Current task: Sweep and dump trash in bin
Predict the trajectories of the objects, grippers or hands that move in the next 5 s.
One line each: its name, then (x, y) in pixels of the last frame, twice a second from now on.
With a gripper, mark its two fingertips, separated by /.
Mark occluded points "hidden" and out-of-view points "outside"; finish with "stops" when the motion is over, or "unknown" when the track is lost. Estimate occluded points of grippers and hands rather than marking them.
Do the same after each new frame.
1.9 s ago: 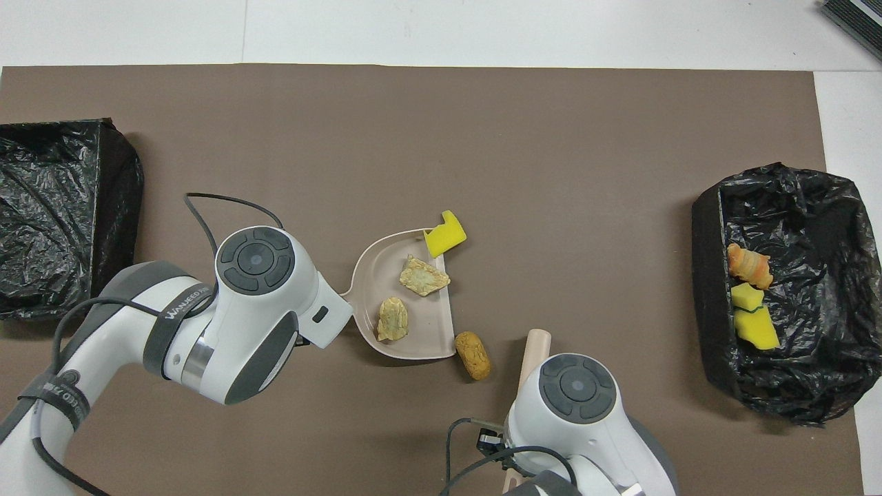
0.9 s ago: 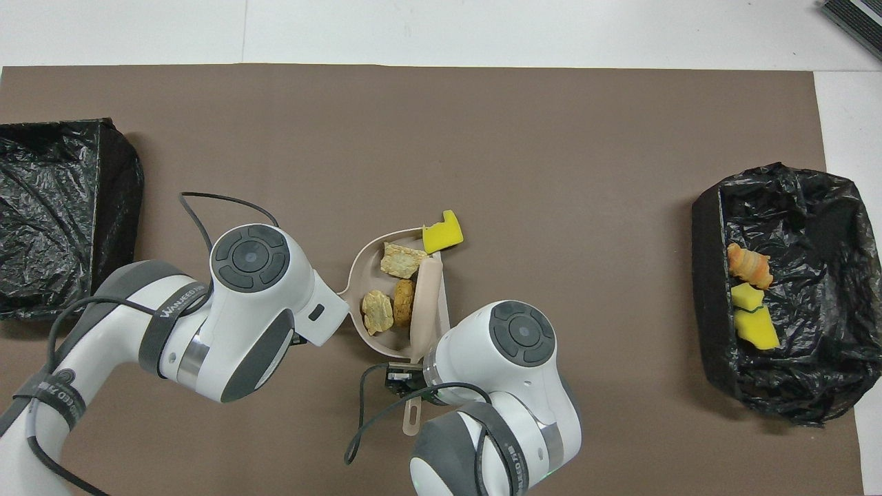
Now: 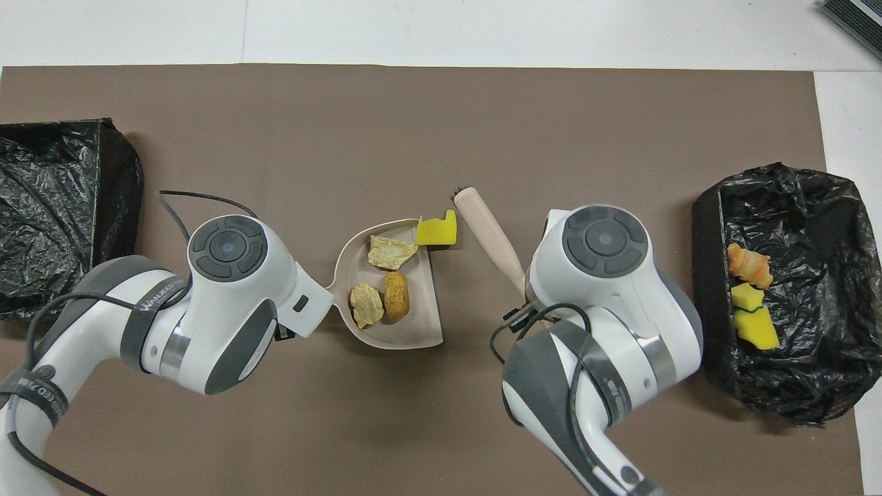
beige dustpan: (378, 285) (378, 285) (374, 285) (366, 285) (357, 283) (358, 289) (357, 295) (356, 295) (349, 290) stops
beige hand brush: (510, 266) (497, 263) (470, 290) (452, 309) (470, 306) (473, 306) (440, 331) (426, 346) (429, 355) (437, 359) (452, 362)
yellow sponge piece: (437, 230) (436, 233) (423, 251) (415, 263) (426, 256) (424, 260) (406, 270) (395, 279) stops
brown oval nugget: (395, 295) (395, 295) (389, 296) (379, 295) (371, 292) (371, 298) (371, 304) (370, 303) (363, 298) stops
pale angular food chunk: (391, 252) (390, 252) (382, 254) (374, 254) (368, 250) (368, 256) (368, 262) (363, 261) (357, 256) stops
pale oval food chunk: (365, 306) (365, 306) (362, 307) (354, 307) (345, 305) (345, 311) (345, 317) (345, 316) (338, 311) stops
robot's left gripper: (289, 309)/(286, 292) (289, 311)/(286, 294) (289, 311)/(287, 294) (278, 306)/(276, 289) (267, 302)/(265, 284) (267, 308)/(266, 290) (267, 312)/(266, 295) (268, 312)/(267, 295) (262, 309)/(261, 292) stops
robot's right gripper: (542, 306)/(529, 314) (524, 288)/(513, 296) (474, 346)/(461, 353) (471, 348)/(457, 351) (496, 358)/(479, 361) (500, 349)/(485, 352) (457, 370)/(443, 373) (435, 392)/(420, 394) (443, 403)/(428, 405) (452, 408)/(437, 410) (478, 404)/(463, 408)

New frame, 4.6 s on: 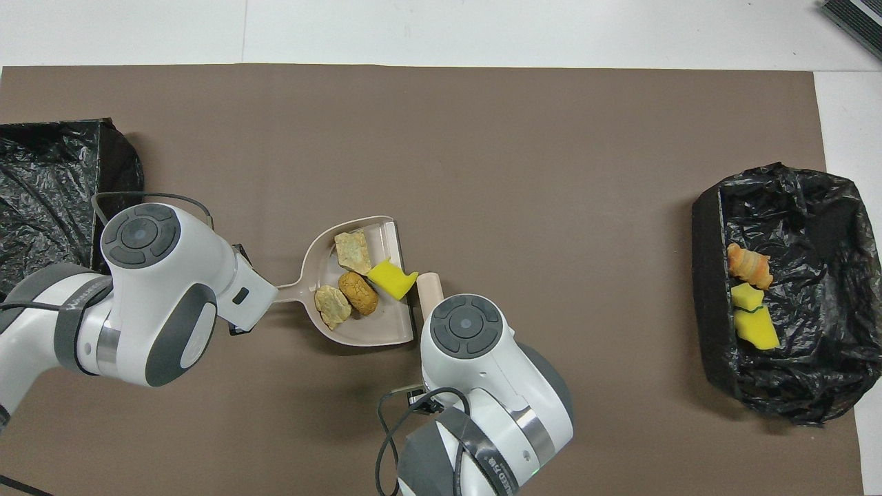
beige dustpan: (345, 284) (346, 284) (321, 278) (277, 273) (240, 263) (193, 241) (129, 221) (63, 217) (17, 222) hidden hidden
beige hand brush: (440, 360) (456, 363) (462, 373) (444, 383) (436, 405) stops
yellow sponge piece: (393, 278) (395, 279) (379, 277) (341, 269) (305, 258) (252, 233) (188, 213) (122, 214) (66, 231) (40, 255) (35, 275)
brown oval nugget: (358, 292) (359, 293) (335, 289) (292, 284) (258, 277) (211, 258) (149, 240) (81, 235) (22, 239) hidden (76, 219)
pale angular food chunk: (353, 251) (355, 252) (334, 245) (289, 236) (250, 224) (199, 198) (136, 177) (92, 171) hidden hidden (63, 169)
pale oval food chunk: (332, 306) (334, 307) (308, 300) (263, 295) (231, 293) (188, 275) (126, 258) (79, 252) hidden hidden (36, 203)
robot's left gripper: (255, 305)/(253, 288) (258, 306)/(256, 289) (231, 295)/(230, 277) (174, 289)/(173, 270) (146, 290)/(145, 270) (98, 285)/(95, 264) (22, 259)/(20, 236) outside outside outside outside
robot's right gripper: (459, 405)/(444, 408) (482, 407)/(467, 411) (489, 428)/(472, 429) (455, 431)/(439, 430) (436, 464)/(420, 464) (445, 459)/(430, 459) (454, 453)/(422, 454) (484, 366)/(431, 370) (567, 265)/(509, 266) (664, 238)/(590, 238) (831, 235)/(745, 228)

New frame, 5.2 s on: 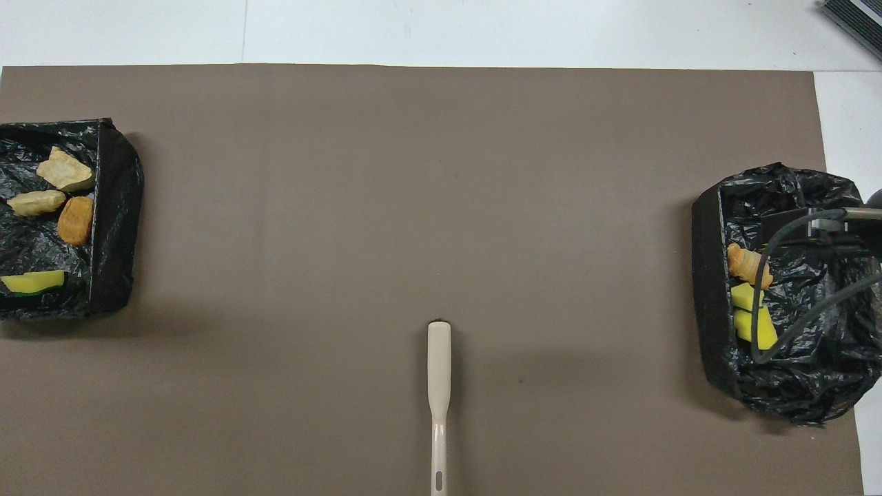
beige dustpan: hidden hidden (20, 206) (95, 194) (193, 156) (291, 145) (376, 154) (420, 169) (433, 179) stops
robot's left gripper: outside outside outside outside (116, 238)/(98, 226) (250, 231)/(231, 224) (372, 235)/(354, 233) (431, 257)/(414, 256) (401, 236)/(348, 239) (274, 192)/(215, 195) (146, 216)/(79, 211)
robot's right gripper: (842, 247)/(761, 239) outside/(809, 253) outside/(811, 256) (871, 261)/(794, 257) (863, 260)/(786, 258) stops

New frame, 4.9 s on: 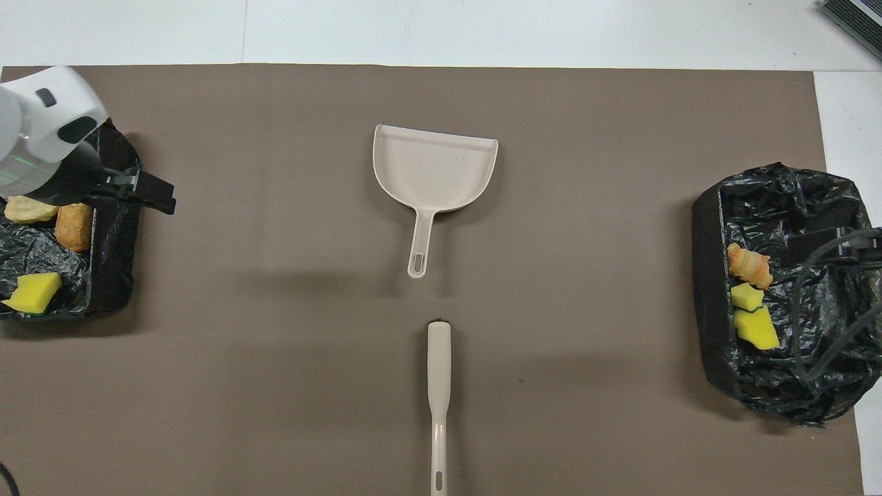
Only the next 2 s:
robot's left gripper: (168, 205)/(104, 201) (82, 242)/(5, 239) (74, 250)/outside (64, 248)/outside (58, 258)/outside

